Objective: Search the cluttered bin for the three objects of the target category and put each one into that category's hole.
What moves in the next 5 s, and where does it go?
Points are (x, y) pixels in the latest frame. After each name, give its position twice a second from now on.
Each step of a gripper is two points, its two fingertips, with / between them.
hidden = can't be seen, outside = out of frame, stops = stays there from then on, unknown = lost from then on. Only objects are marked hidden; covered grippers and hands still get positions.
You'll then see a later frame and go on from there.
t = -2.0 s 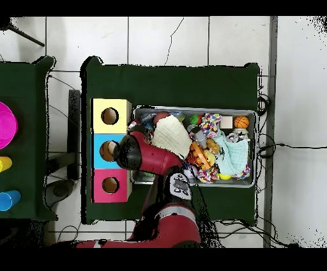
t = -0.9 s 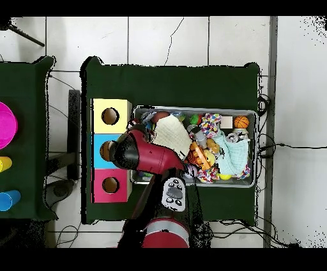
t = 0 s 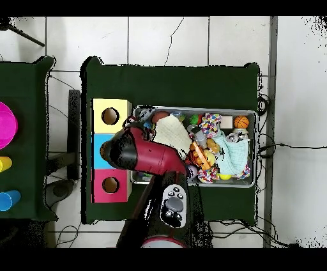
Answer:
crushed plastic bottle with blue label: (143, 117) (141, 118) (139, 120) (133, 126) (128, 131) (121, 136) (111, 138) (104, 145) (103, 151) (104, 155) (107, 159)
gripper: (144, 118)/(144, 119) (140, 120)/(141, 121) (137, 123)/(138, 123) (131, 128)/(132, 129) (127, 134)/(128, 134) (119, 139)/(120, 140) (108, 142)/(108, 142) (99, 148)/(99, 149) (98, 155)/(99, 156) (101, 161)/(102, 162) (103, 164)/(103, 164)

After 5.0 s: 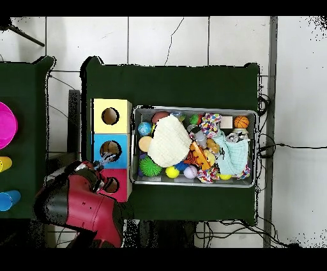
crushed plastic bottle with blue label: (107, 159) (111, 154) (114, 149) stops
crushed clear plastic bottle: (177, 117) (177, 117) (177, 117) (177, 117) (177, 117) (177, 117) (177, 117) (184, 118) (190, 118) stops
gripper: (103, 164)/(103, 164) (100, 164)/(108, 171) (101, 166)/(110, 173) (124, 154)/(131, 163) (164, 136)/(170, 146) (168, 129)/(175, 137) (168, 121)/(175, 128) (170, 114)/(178, 121) (172, 110)/(179, 117) (167, 106)/(175, 114) (168, 100)/(176, 107)

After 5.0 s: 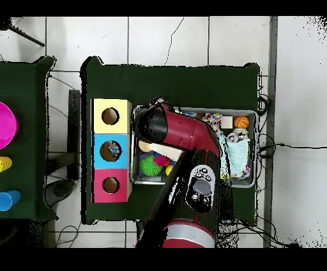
gripper: (168, 100)/(176, 107) (176, 100)/(184, 107) (190, 106)/(198, 113) (194, 106)/(202, 113) (191, 105)/(199, 111) (188, 104)/(195, 111) (186, 108)/(193, 114) (188, 110)/(191, 112) (187, 111)/(187, 111) (181, 106)/(181, 106) (180, 101)/(180, 101)

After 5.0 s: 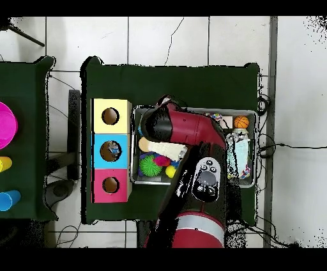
gripper: (180, 100)/(180, 100) (181, 101)/(187, 105) (184, 100)/(193, 107) (185, 105)/(193, 111) (186, 112)/(194, 118) (184, 114)/(192, 120) (184, 113)/(191, 119) (185, 111)/(193, 117) stops

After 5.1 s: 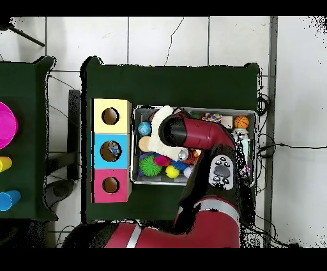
gripper: (187, 111)/(192, 115) (183, 109)/(187, 112) (182, 107)/(182, 107) (185, 107)/(185, 107) (186, 110)/(186, 110) (187, 104)/(187, 104) (181, 95)/(181, 95) (173, 96)/(173, 96) (156, 109)/(156, 109) (144, 117)/(144, 117) (137, 120)/(137, 120)

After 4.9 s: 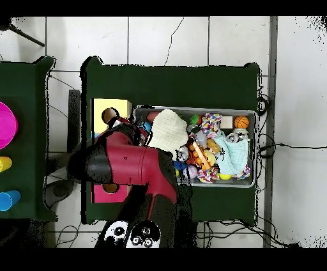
gripper: (139, 119)/(139, 119) (132, 126)/(132, 126) (124, 134)/(124, 134) (117, 137)/(117, 137) (115, 141)/(115, 141) (114, 139)/(121, 144) (115, 139)/(124, 146) (117, 140)/(126, 147) (128, 135)/(136, 143) (157, 119)/(164, 127) (167, 114)/(174, 122)

